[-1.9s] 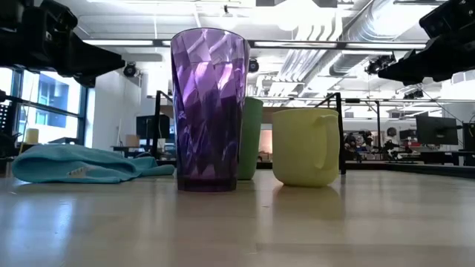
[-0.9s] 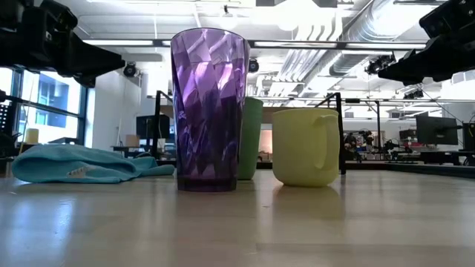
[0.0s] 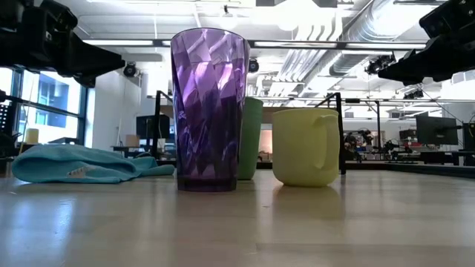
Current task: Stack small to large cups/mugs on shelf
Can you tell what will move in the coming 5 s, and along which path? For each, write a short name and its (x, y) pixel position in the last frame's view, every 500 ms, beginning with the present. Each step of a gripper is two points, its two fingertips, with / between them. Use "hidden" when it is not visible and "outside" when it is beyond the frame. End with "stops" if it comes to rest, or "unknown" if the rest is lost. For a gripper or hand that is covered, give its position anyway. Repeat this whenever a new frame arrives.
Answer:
robot's left gripper: (124, 63)/(121, 59) (122, 57)/(117, 51) (120, 62)/(116, 53) (118, 43)/(112, 34) (94, 51)/(83, 39) (105, 24)/(93, 12) outside outside outside (165, 15)/(160, 5) (195, 35)/(192, 26)
robot's right gripper: (385, 71)/(378, 75) (385, 72)/(377, 74) (383, 56)/(376, 61) (377, 34)/(372, 47) (373, 39)/(370, 50) (374, 36)/(370, 46) (374, 36)/(370, 45) (375, 19)/(370, 28) outside/(377, 7) outside/(376, 9) (378, 35)/(372, 44)

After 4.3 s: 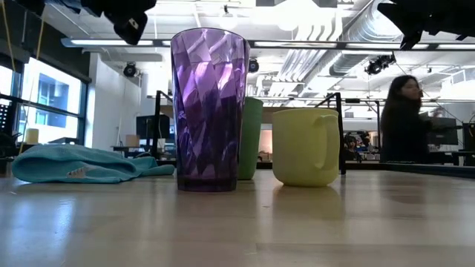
purple translucent tumbler: (209, 108) (209, 108) (209, 108) (209, 108) (209, 108) (209, 108) (209, 108) (206, 108) (193, 107) (185, 85) (194, 43)
robot's left gripper: (153, 2)/outside (185, 25)/(181, 15) (208, 27)/(205, 18) (208, 13)/(205, 3) (205, 24)/(203, 15) (205, 61)/(203, 54) (207, 65)/(205, 58) (206, 79)/(204, 72) (210, 79)/(210, 78) (195, 65)/(195, 65) (204, 15)/(204, 15)
robot's right gripper: outside/(377, 6) (378, 22)/(372, 32) (377, 48)/(371, 57) (378, 60)/(373, 67) (378, 60)/(373, 67) (378, 59)/(373, 68) (378, 59)/(373, 68) (378, 60)/(373, 69) (378, 62)/(373, 71) (378, 64)/(373, 72) (379, 68)/(374, 77)

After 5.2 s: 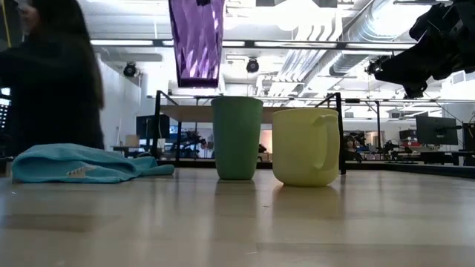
purple translucent tumbler: (197, 28) (200, 34) (203, 36) (202, 47) (199, 62) (199, 69) (199, 74) stops
robot's left gripper: (202, 4)/(202, 4) (203, 19)/(203, 19) (203, 19)/(203, 19) (199, 33)/(199, 33) (197, 54)/(197, 54) (194, 57)/(194, 57) (196, 64)/(197, 64) (198, 68)/(198, 68) (196, 69)/(198, 68) (199, 68)/(202, 65) (201, 67)/(203, 64)
robot's right gripper: (379, 68)/(374, 77) (379, 68)/(374, 77) (375, 70)/(372, 78) (375, 70)/(372, 78) (375, 71)/(372, 79) (374, 72)/(371, 79) (374, 74)/(371, 82) (371, 86)/(369, 93) stops

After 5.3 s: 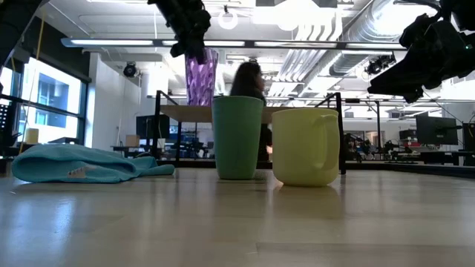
robot's left gripper: (204, 64)/(207, 61) (207, 49)/(210, 45) outside outside outside outside outside outside stops
robot's right gripper: (369, 85)/(367, 91) (369, 85)/(367, 91) (369, 82)/(366, 89) (378, 21)/(368, 32) (363, 22)/(352, 30) (295, 11)/(292, 20) (248, 53)/(250, 60) (243, 76)/(242, 81) (233, 102)/(233, 106) (234, 110)/(234, 113) (237, 114)/(237, 114)

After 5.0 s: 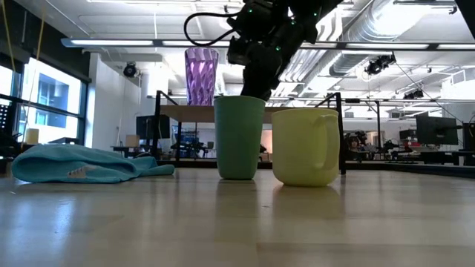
green plastic cup: (238, 136) (242, 113) (251, 66) (249, 39) (250, 54) (250, 71) (252, 76) (250, 81) stops
robot's right gripper: (237, 114)/(237, 114) (239, 88)/(239, 88) (246, 45)/(246, 46) (250, 24)/(250, 24) (253, 38)/(253, 38) (253, 58)/(253, 58) (256, 61)/(256, 61) (254, 69)/(254, 69) (255, 74)/(255, 74) stops

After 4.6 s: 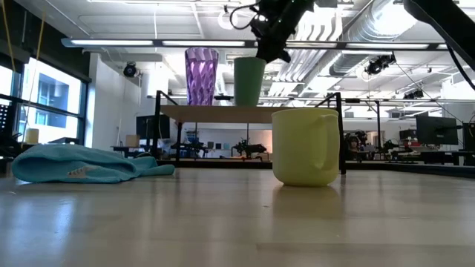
robot's right gripper: (254, 68)/(254, 68) (255, 74)/(255, 74) (254, 73)/(254, 73) (255, 73)/(255, 73) (253, 72)/(256, 74) (253, 66)/(256, 69) (268, 51)/(270, 54) (285, 12)/(286, 16) outside (312, 10)/(311, 15) (306, 65)/(302, 68)

